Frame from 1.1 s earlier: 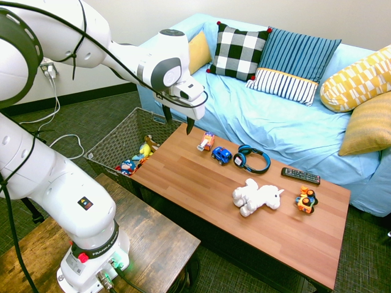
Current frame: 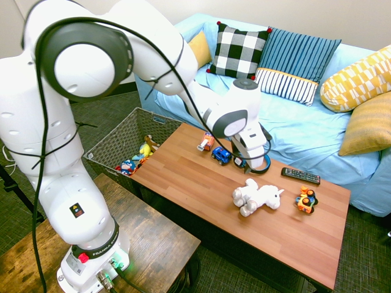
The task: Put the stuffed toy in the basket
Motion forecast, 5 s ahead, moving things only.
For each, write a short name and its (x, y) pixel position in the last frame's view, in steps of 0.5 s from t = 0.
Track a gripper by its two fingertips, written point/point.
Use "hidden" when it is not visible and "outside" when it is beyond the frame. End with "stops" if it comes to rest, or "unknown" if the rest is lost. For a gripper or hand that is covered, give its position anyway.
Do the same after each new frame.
white stuffed unicorn: (257, 197) (257, 197) (257, 197) (257, 197) (255, 196) (252, 178) (234, 139) (197, 106) (159, 102) (141, 109) (134, 120)
gripper: (247, 172)/(237, 157) (261, 194)/(254, 178) (264, 203)/(259, 187) (263, 209)/(258, 193) (262, 209)/(257, 193) (256, 191)/(253, 185) (249, 136)/(247, 134) (207, 105)/(205, 104) (175, 103)/(173, 102) (146, 112)/(145, 111) (142, 118)/(141, 117)

